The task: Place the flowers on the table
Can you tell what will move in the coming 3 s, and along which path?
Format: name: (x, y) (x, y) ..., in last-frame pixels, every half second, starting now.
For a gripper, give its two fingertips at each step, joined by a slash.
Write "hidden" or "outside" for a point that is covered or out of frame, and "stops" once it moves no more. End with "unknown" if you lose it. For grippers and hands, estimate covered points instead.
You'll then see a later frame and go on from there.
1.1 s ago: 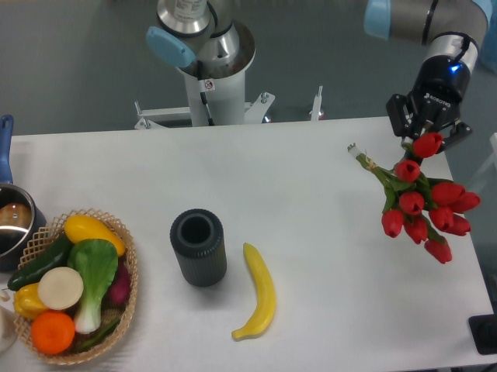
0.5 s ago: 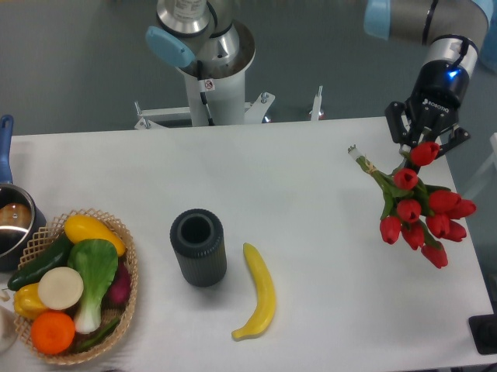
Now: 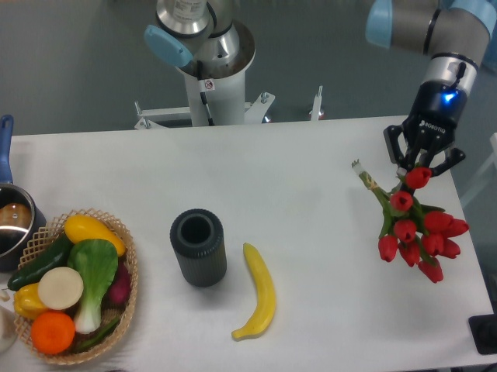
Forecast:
bunch of red tulips: (413, 225) (393, 252) (372, 271) (363, 276) (353, 274) stops
gripper: (412, 195)/(401, 191) (395, 224)/(385, 220) (379, 254)/(369, 250) (392, 261)/(362, 247) (412, 248)/(367, 230) (456, 191)/(404, 183) (476, 159)/(422, 156)

